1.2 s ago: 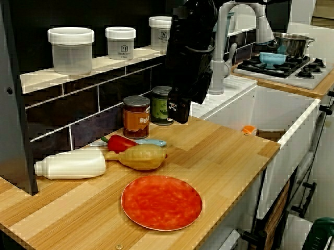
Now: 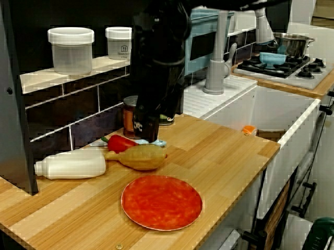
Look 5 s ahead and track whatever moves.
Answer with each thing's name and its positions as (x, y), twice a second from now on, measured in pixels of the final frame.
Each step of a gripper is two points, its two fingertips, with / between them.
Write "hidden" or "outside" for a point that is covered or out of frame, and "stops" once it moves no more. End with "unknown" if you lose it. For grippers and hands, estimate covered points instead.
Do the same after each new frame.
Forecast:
black robot gripper: (145, 141)/(168, 118) (154, 147)/(172, 123) (161, 149)/(176, 125) (152, 147)/(167, 124) (134, 148)/(152, 124) (128, 153)/(147, 130) (130, 162)/(148, 137) (131, 170)/(148, 146) (132, 172)/(148, 148) (134, 171)/(148, 149) (135, 168)/(149, 147)

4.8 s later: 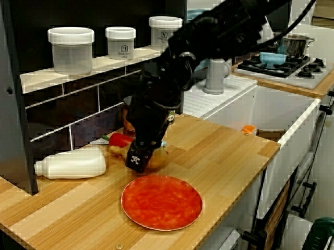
toy chicken drumstick: (142, 156) (142, 146) (143, 136) (152, 136) (159, 142) (163, 158) (163, 164) (164, 173) (167, 186) (169, 193) (169, 195)
black robot gripper: (135, 171)/(148, 150) (135, 163)/(149, 141) (135, 155)/(150, 133) (143, 158)/(159, 132) (149, 166)/(165, 139) (152, 182)/(169, 155) (151, 186)/(168, 160) (152, 194)/(169, 169) (155, 206)/(172, 181) (156, 211)/(174, 185) (156, 212)/(176, 184)

